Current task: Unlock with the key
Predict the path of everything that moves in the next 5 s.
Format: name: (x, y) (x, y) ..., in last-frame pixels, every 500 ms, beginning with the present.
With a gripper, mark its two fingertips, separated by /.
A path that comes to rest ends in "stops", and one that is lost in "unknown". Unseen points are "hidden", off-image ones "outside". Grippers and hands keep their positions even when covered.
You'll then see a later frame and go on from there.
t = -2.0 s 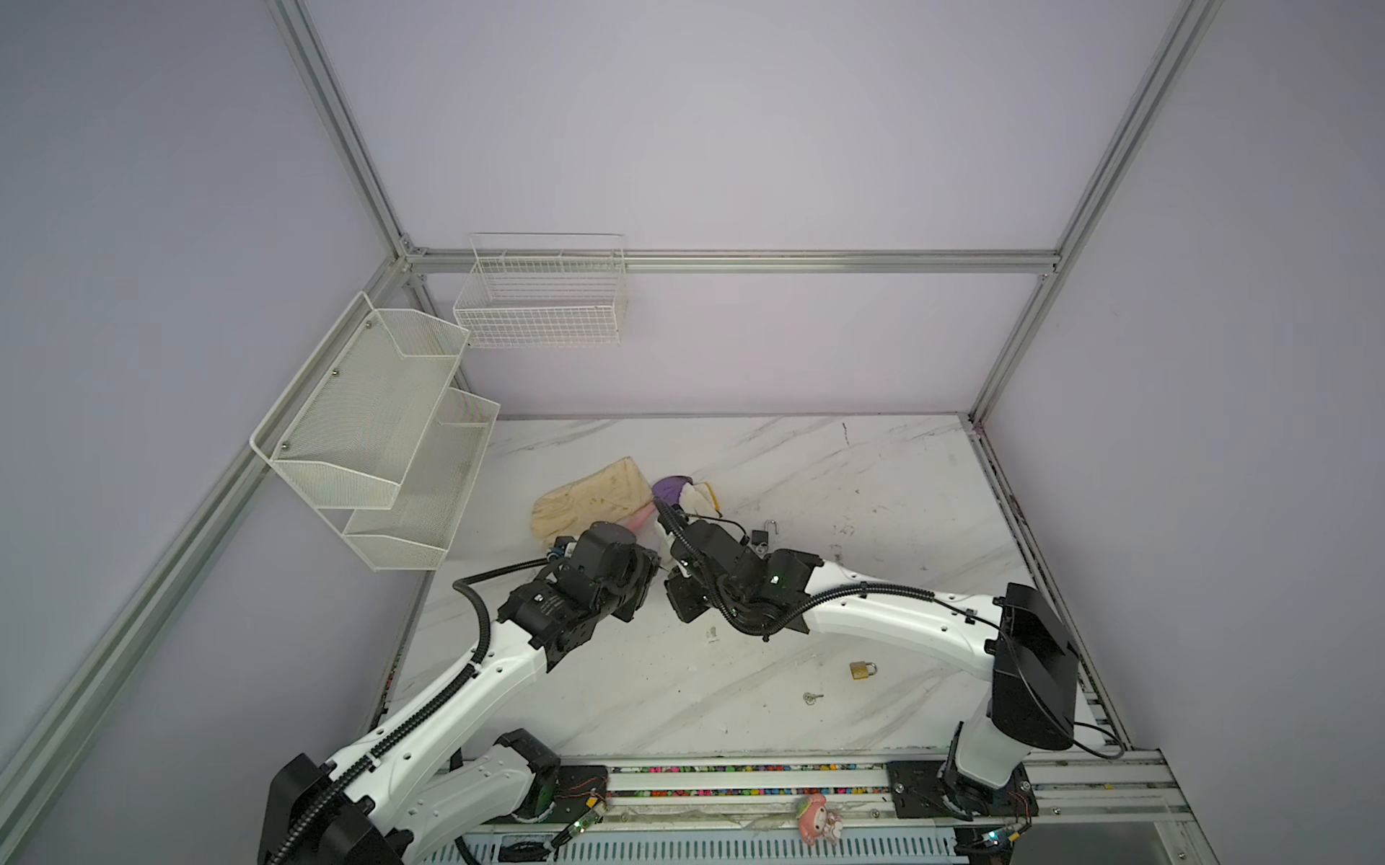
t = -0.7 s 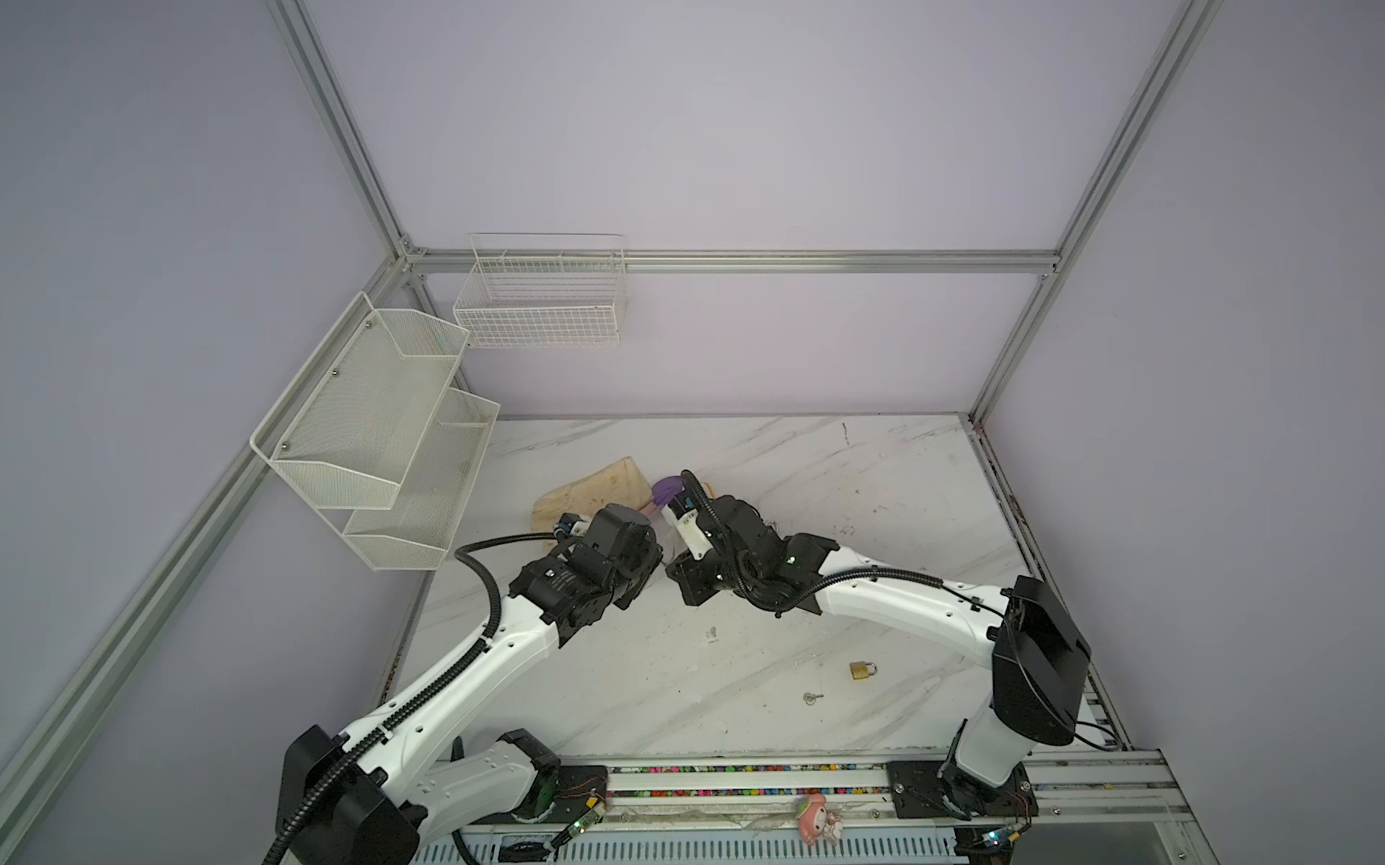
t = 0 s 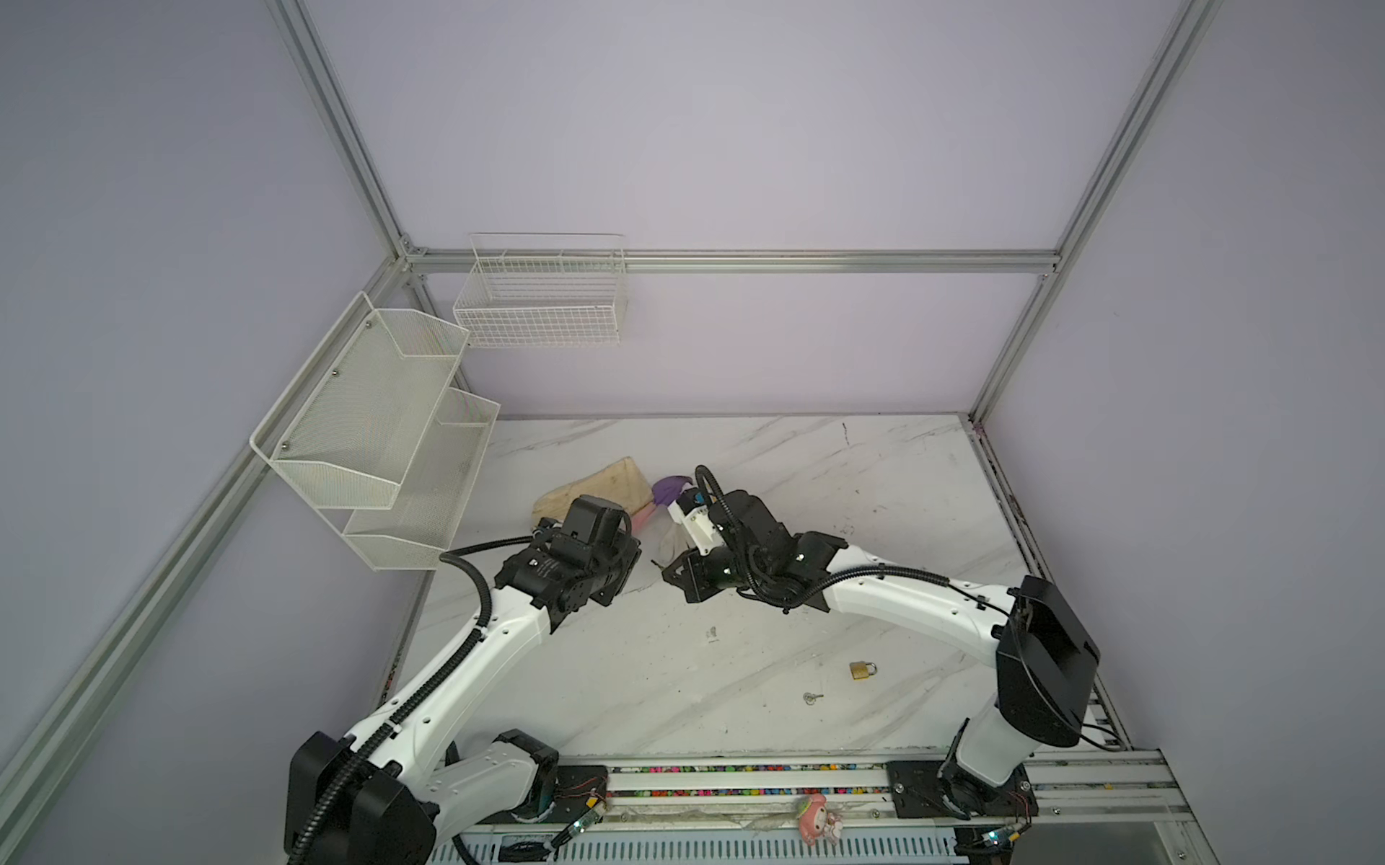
small dark metal key: (658, 564) (652, 561) (650, 558) (648, 556) (649, 552) (651, 549) (651, 549) (651, 549) (659, 536) (668, 524) (668, 528)
robot's left gripper: (625, 563)/(632, 548) (633, 560)/(639, 545) (633, 559)/(639, 544) (634, 558)/(640, 543) (638, 554)/(645, 539) (638, 554)/(645, 540) (636, 554)/(644, 540) (632, 557)/(640, 543) (639, 551)/(644, 536) stops
robot's right gripper: (664, 575)/(667, 574) (654, 570)/(657, 568) (656, 567)/(659, 566) (655, 564)/(658, 562) (652, 557)/(655, 556) (655, 555)/(659, 554) (657, 554)/(660, 554) (657, 552)/(661, 551) (667, 543)/(671, 543) (667, 541)/(670, 541) (677, 534)/(680, 532)

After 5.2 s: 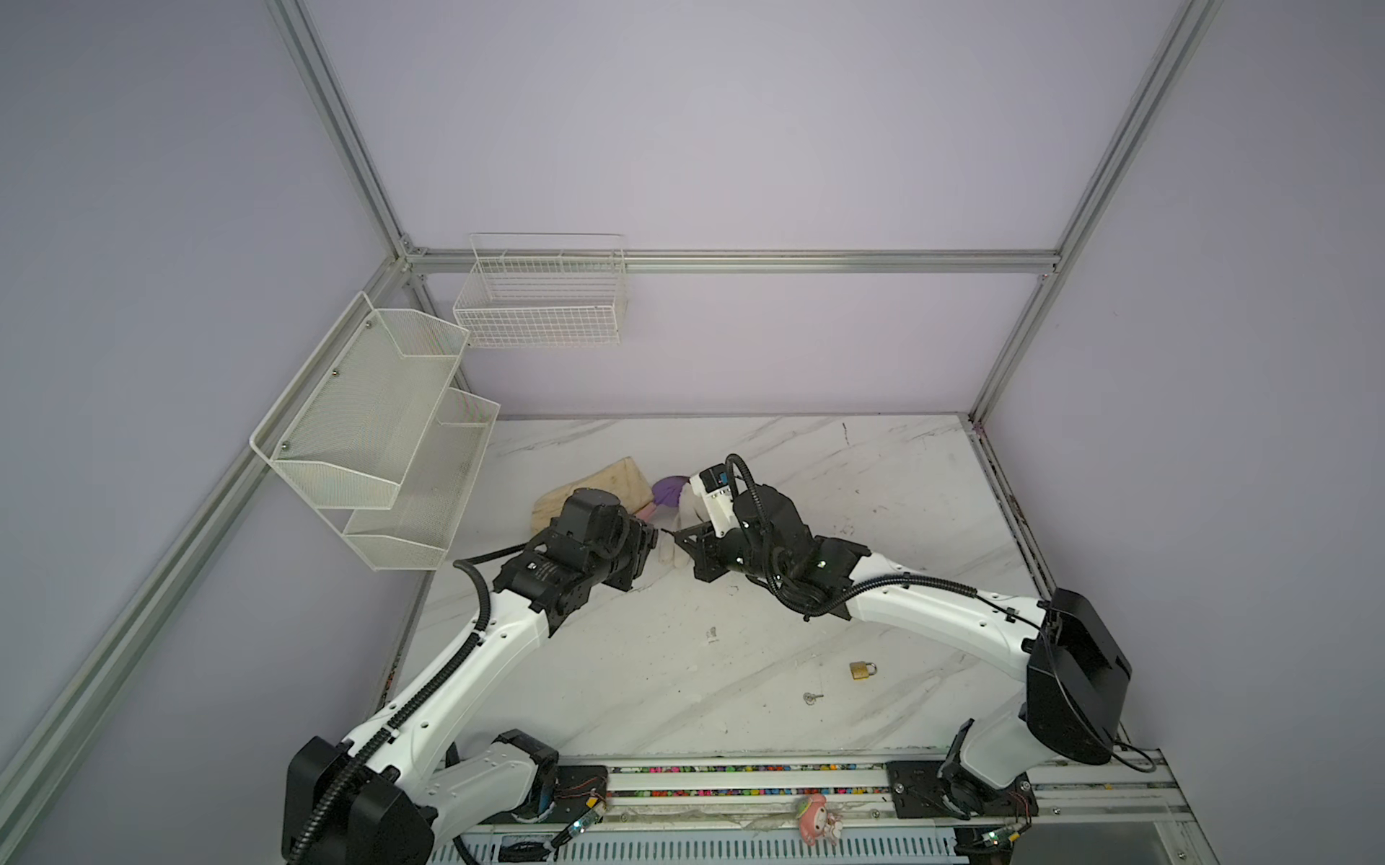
robot's left gripper: (647, 544)/(651, 528) (649, 543)/(652, 527) (648, 543)/(652, 527) (649, 543)/(652, 527) (650, 542)/(653, 527) (658, 544)/(662, 529) (661, 534)/(665, 519) (664, 514)/(666, 499) (660, 538)/(667, 525) (642, 550)/(656, 548) (662, 540)/(677, 546)
robot's right gripper: (676, 537)/(679, 536) (674, 543)/(677, 542) (671, 549)/(673, 547) (672, 547)/(674, 545) (669, 546)/(672, 544) (664, 543)/(667, 541) (663, 531)/(666, 531) (668, 510)/(670, 511) (687, 515)/(708, 519) (689, 512)/(727, 506) (671, 521)/(713, 507)

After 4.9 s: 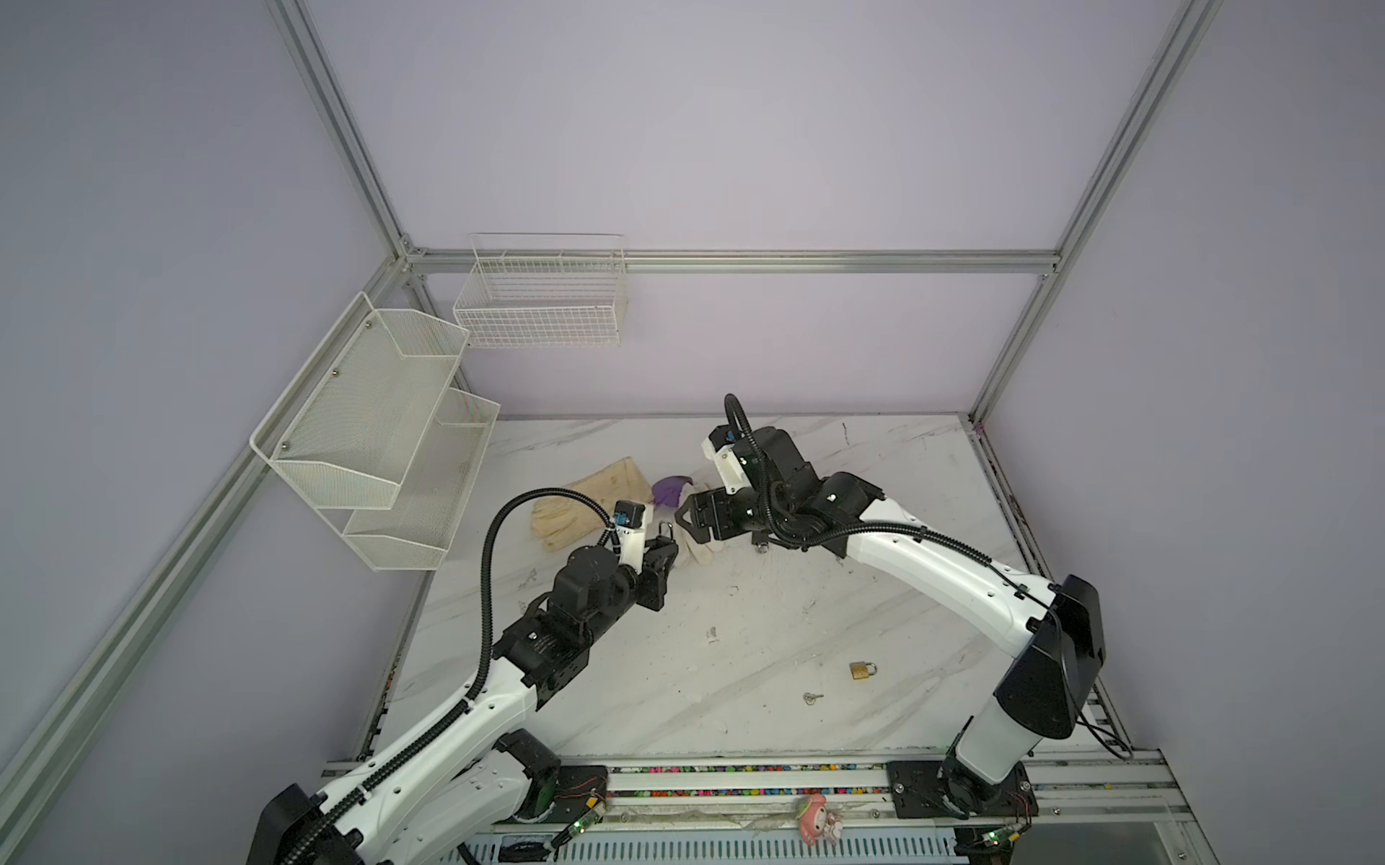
black padlock: (664, 538) (667, 535) (667, 544) (663, 565) hidden hidden (647, 627) stops
robot's left gripper: (660, 543)/(675, 548) (664, 537)/(678, 543) (663, 541)/(677, 548) (655, 552)/(669, 557) (639, 605)/(655, 605) (636, 625)/(652, 626) (629, 625)/(665, 625) (654, 568)/(689, 567) (678, 561)/(710, 561) stops
robot's right gripper: (675, 519)/(717, 506) (668, 517)/(713, 500) (677, 513)/(723, 494) (712, 518)/(760, 502) (739, 522)/(788, 514) (741, 530)/(790, 526) (750, 546)/(800, 546) (778, 658)/(817, 668) (796, 690)/(825, 700) (797, 693)/(822, 699) (795, 692)/(810, 695)

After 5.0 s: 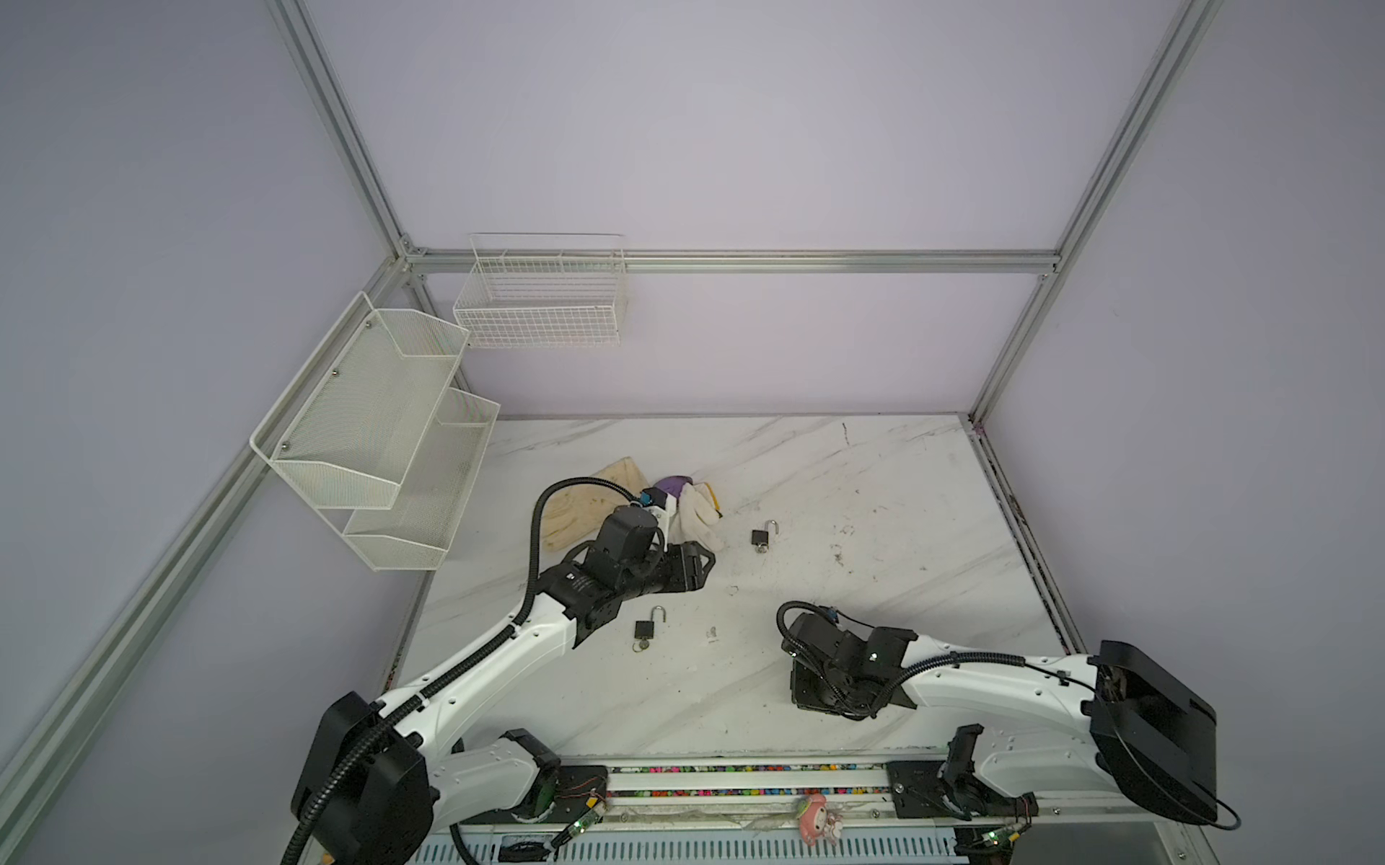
robot's left gripper: (682, 560)/(714, 558) (682, 561)/(714, 558) (682, 561)/(714, 557) (671, 564)/(703, 557) (674, 567)/(706, 560) (674, 568)/(705, 562) (674, 568)/(705, 562) (671, 567)/(703, 560) (671, 566)/(703, 560) (670, 570)/(701, 561) (653, 577)/(680, 558)
robot's right gripper: (795, 692)/(810, 695) (790, 688)/(797, 689) (787, 681)/(790, 681) (762, 663)/(768, 662) (768, 673)/(788, 671) (765, 678)/(785, 675) (767, 680)/(787, 676) (766, 684)/(787, 681) (767, 683)/(778, 681) (770, 677)/(773, 677) (717, 623)/(719, 622)

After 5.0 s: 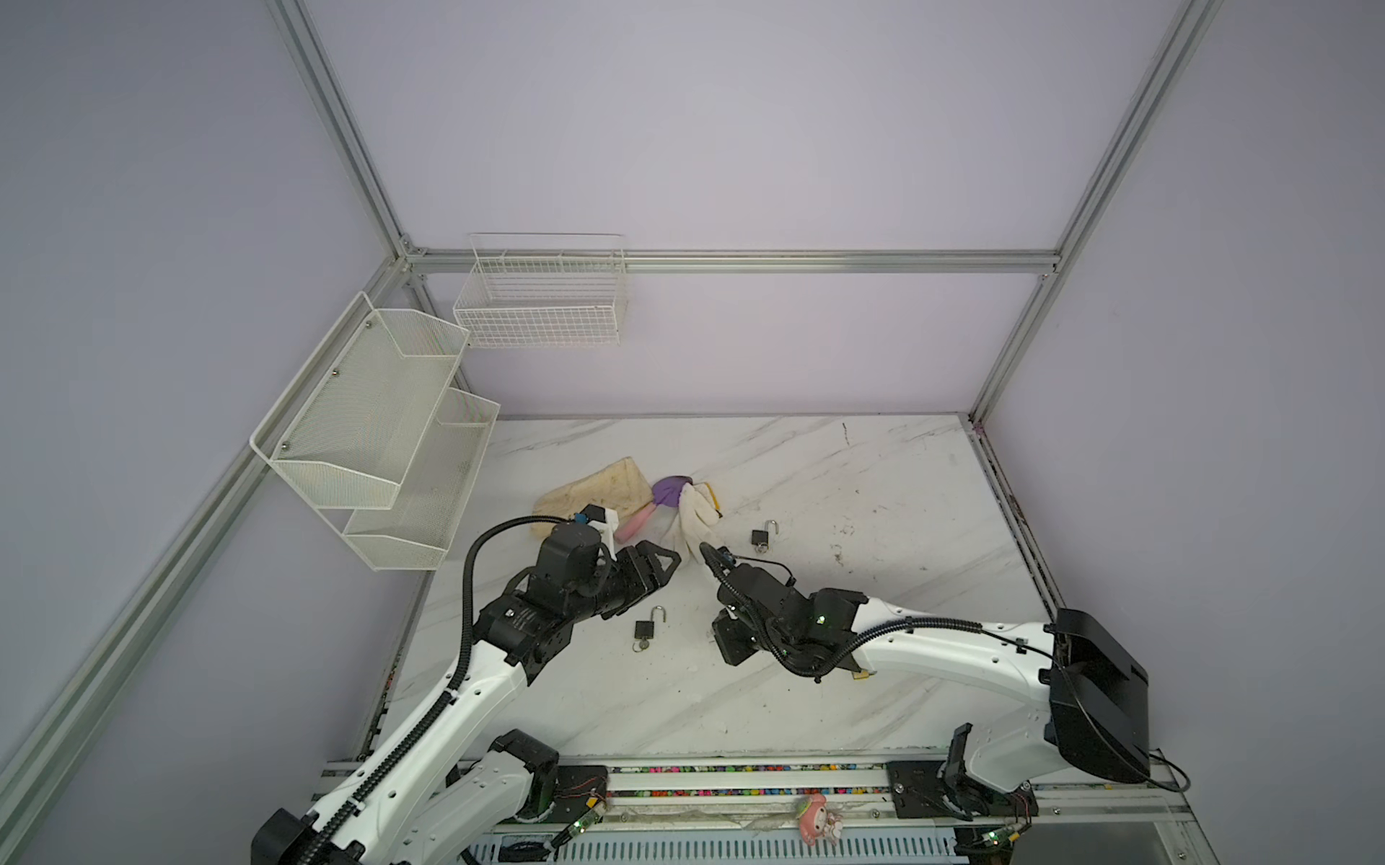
small silver key: hidden hidden hidden (651, 521) (644, 518) (643, 521) (643, 519) (643, 517) (664, 483) (683, 474) (690, 470)
robot's left gripper: (653, 577)/(680, 558) (651, 567)/(675, 547) (644, 549)/(659, 524) (641, 544)/(637, 511) (658, 535)/(648, 500) (650, 520)/(637, 492) (644, 516)/(641, 508) (642, 515)/(642, 514) (657, 484)/(658, 483) (686, 474)/(687, 473) (688, 470)/(689, 470)
robot's right gripper: (717, 623)/(719, 622) (675, 593)/(676, 590) (663, 574)/(665, 571) (656, 525)/(658, 523) (647, 521)/(649, 520) (646, 529)/(648, 528) (647, 526)/(649, 524) (646, 527)/(651, 523) (687, 507)/(697, 503) stops

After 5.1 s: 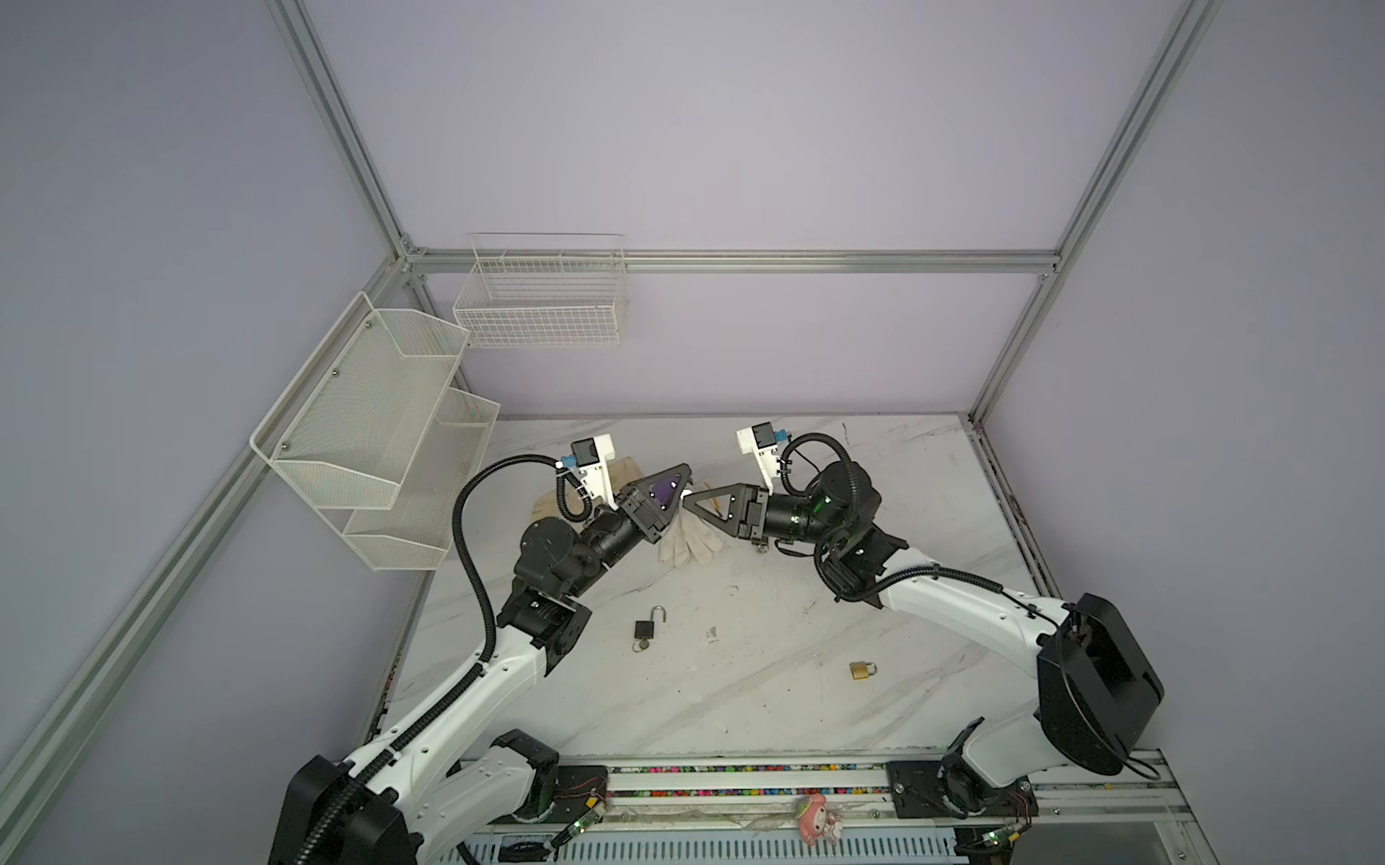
small silver key: (690, 469) (690, 469) (690, 474) (718, 480) (801, 485) (855, 504) (866, 502) stops
robot's left gripper: (688, 469)/(688, 469) (688, 468)/(689, 468) (688, 471)/(689, 471) (679, 457)/(693, 460) (715, 518)/(739, 528) (827, 617)/(848, 651) (854, 642)/(872, 676) (860, 660)/(872, 689) (855, 661)/(865, 684) stops
robot's right gripper: (685, 501)/(686, 500) (687, 498)/(687, 498) (688, 499)/(689, 498) (719, 489)/(720, 489) (819, 489)/(820, 490) (861, 508)/(863, 509) (872, 509)/(874, 511) stops

